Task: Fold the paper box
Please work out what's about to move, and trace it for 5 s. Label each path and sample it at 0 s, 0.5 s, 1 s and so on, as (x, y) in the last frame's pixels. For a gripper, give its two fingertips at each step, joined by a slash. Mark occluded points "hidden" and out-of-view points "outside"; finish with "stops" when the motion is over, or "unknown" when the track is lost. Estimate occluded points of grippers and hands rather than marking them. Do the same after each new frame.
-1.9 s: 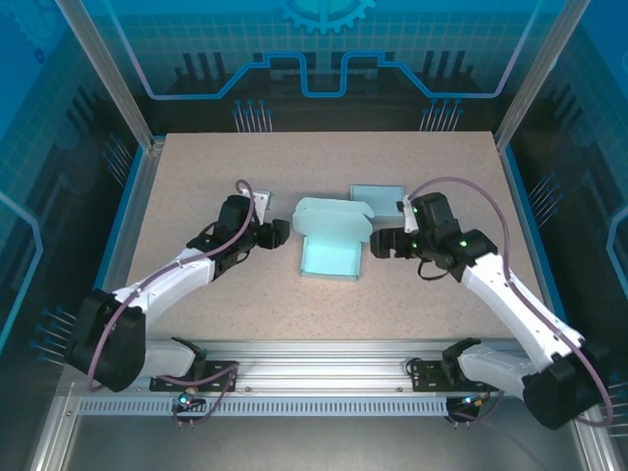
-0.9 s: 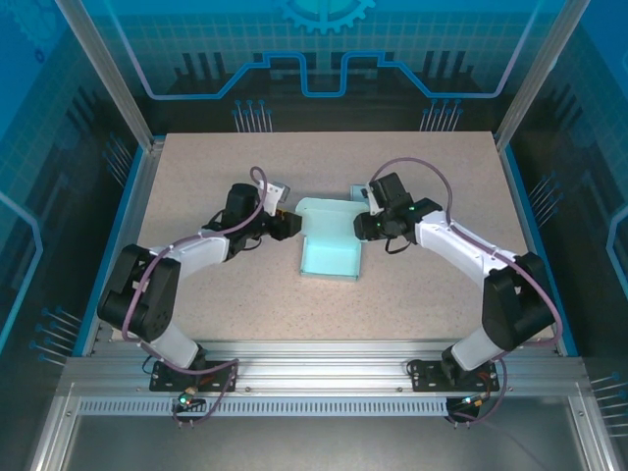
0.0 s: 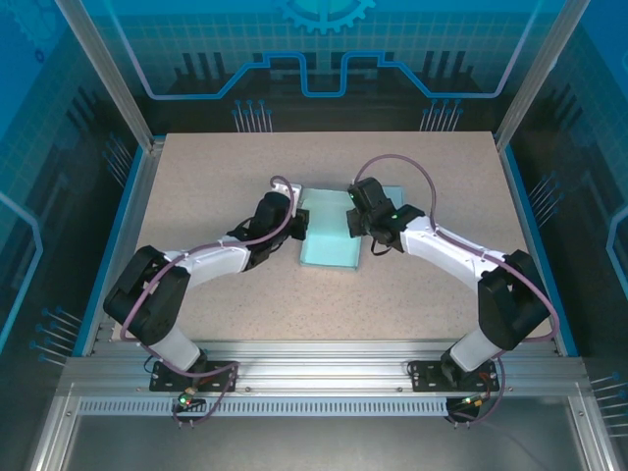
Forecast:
light teal paper box: (329, 230) (323, 228) (317, 232) (312, 237) (308, 239) (308, 237) (307, 231) (302, 224) (295, 219) stops
robot's left gripper: (304, 212)/(306, 212) (296, 215)/(301, 215) (294, 221)/(299, 220) (292, 232)/(297, 231) (303, 241)/(307, 240) (304, 239)/(308, 238) (308, 239)/(312, 238) (307, 245)/(317, 245) (285, 221)/(300, 221) (233, 218)/(254, 219) (244, 215)/(258, 216)
robot's right gripper: (360, 216)/(360, 216) (349, 213)/(349, 213) (346, 220)/(347, 220) (342, 230)/(344, 230) (337, 233)/(340, 233) (335, 232)/(338, 232) (326, 238)/(329, 238) (332, 242)/(336, 241) (336, 232)/(346, 230) (327, 205)/(347, 198) (320, 205)/(335, 199)

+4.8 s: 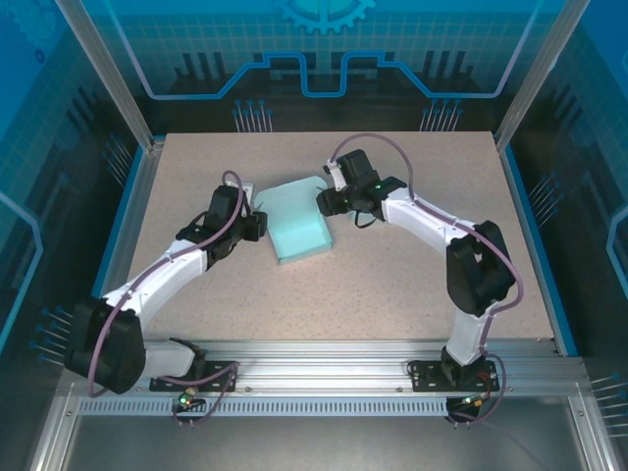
light teal paper box: (295, 219) (295, 219) (298, 215) (306, 215) (326, 234) (348, 252) (350, 256) (351, 256) (352, 255) (356, 253) (353, 248)
robot's left gripper: (241, 216)/(260, 218) (251, 212)/(261, 213) (262, 208)/(262, 208) (271, 208)/(271, 208) (291, 218)/(291, 218) (314, 231)/(314, 231) (317, 235)/(317, 235) (317, 235)/(318, 235) (319, 235)/(319, 235) (321, 234)/(322, 234) (320, 228)/(320, 228)
robot's right gripper: (323, 202)/(340, 196) (319, 202)/(329, 197) (323, 201)/(326, 199) (333, 211)/(365, 199) (387, 218)/(421, 216) (385, 246)/(413, 244) (388, 257)/(405, 255) (384, 250)/(398, 247) (385, 246)/(392, 245) (389, 242)/(389, 242) (384, 242)/(384, 242)

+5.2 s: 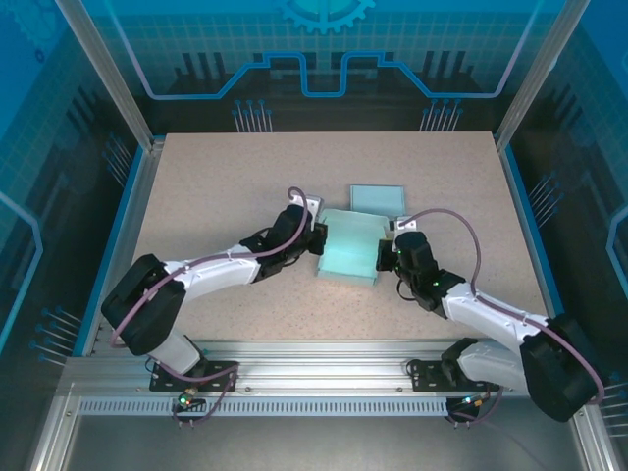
light teal paper box: (351, 246) (349, 238) (347, 237) (344, 241) (340, 244) (336, 248) stops
robot's left gripper: (323, 228)/(324, 228) (322, 219)/(322, 219) (321, 223)/(321, 223) (318, 230)/(318, 230) (315, 242)/(317, 242) (305, 259)/(321, 263) (283, 260)/(307, 264) (265, 224)/(302, 230) (278, 206)/(314, 216) (285, 204)/(319, 213) (282, 223)/(314, 231)
robot's right gripper: (383, 241)/(383, 241) (379, 225)/(379, 225) (375, 229)/(375, 229) (371, 238)/(371, 238) (371, 246)/(371, 246) (365, 257)/(365, 257) (365, 258)/(365, 258) (351, 263)/(381, 257) (363, 261)/(400, 257) (372, 235)/(409, 237) (358, 250)/(393, 249)

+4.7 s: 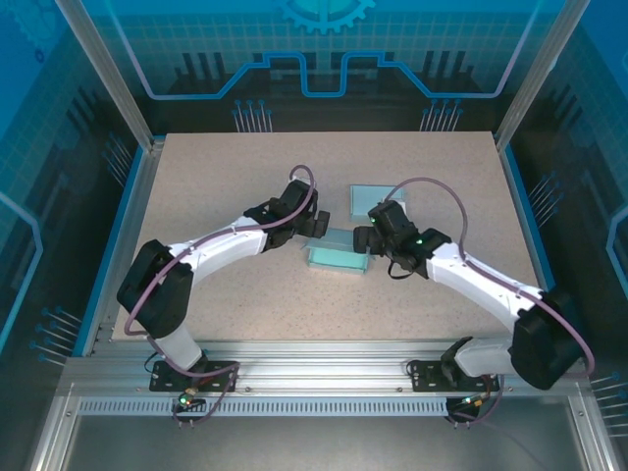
robot's left gripper: (285, 209)/(319, 218) (281, 235)/(311, 241) (286, 242)/(310, 245) (289, 241)/(312, 244) (291, 246)/(312, 248) (291, 246)/(310, 248) (273, 238)/(298, 239) (208, 233)/(244, 227) (204, 235)/(240, 228) (206, 236)/(244, 230) (208, 235)/(245, 230)
robot's right gripper: (363, 236)/(399, 237) (357, 256)/(391, 257) (356, 258)/(390, 258) (354, 253)/(387, 254) (353, 260)/(383, 260) (351, 262)/(379, 263) (335, 260)/(366, 247) (326, 283)/(349, 256) (323, 286)/(336, 260) (322, 276)/(332, 256) (327, 258)/(328, 256)

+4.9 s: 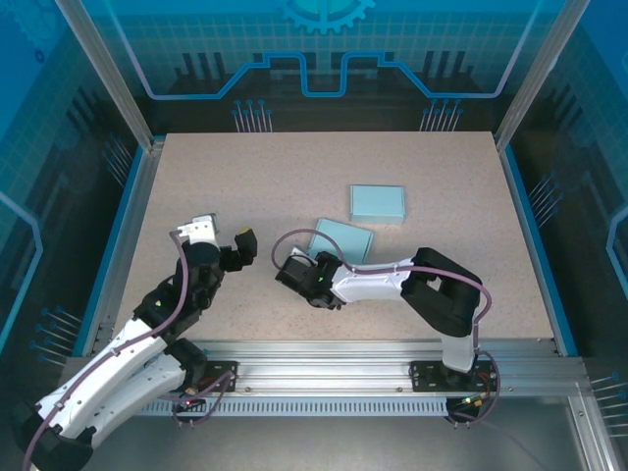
light teal paper box: (339, 244) (343, 238) (333, 253) (332, 259) (330, 261) (329, 258) (331, 252) (332, 249) stops
robot's left gripper: (208, 235)/(245, 230) (208, 235)/(245, 230) (224, 227)/(261, 230) (279, 237)/(295, 253) (296, 234)/(305, 244) (302, 238)/(302, 238) stops
robot's right gripper: (326, 262)/(328, 257) (330, 249)/(330, 249) (325, 250)/(325, 250) (328, 253)/(328, 253) (326, 250)/(326, 249) (326, 245)/(327, 244) (327, 236)/(338, 224) (365, 236)/(381, 229) (364, 236)/(377, 232) (365, 235)/(371, 234) (365, 235)/(368, 234)

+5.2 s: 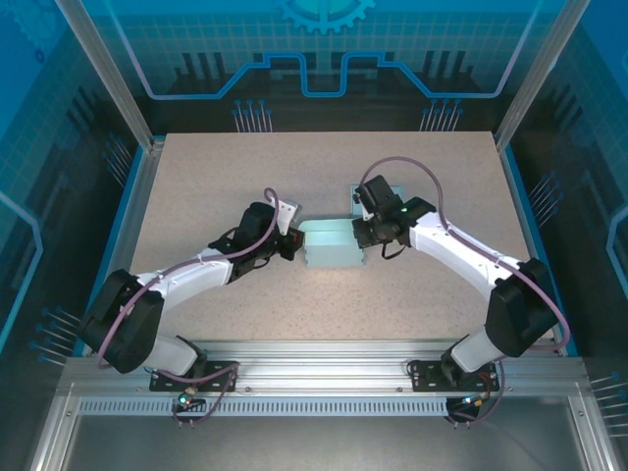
robot's left gripper: (302, 235)/(303, 235) (302, 234)/(303, 234) (301, 234)/(302, 234) (302, 234)/(302, 234) (302, 233)/(302, 233) (301, 233)/(302, 233) (302, 231)/(302, 231) (291, 230)/(304, 234) (284, 215)/(295, 220) (290, 227)/(290, 227) (293, 230)/(294, 230)
robot's right gripper: (362, 233)/(365, 233) (363, 235)/(366, 234) (355, 236)/(375, 230) (364, 229)/(377, 226) (366, 230)/(366, 230) (364, 230)/(364, 230) (363, 227)/(363, 227) (361, 227)/(361, 227) stops

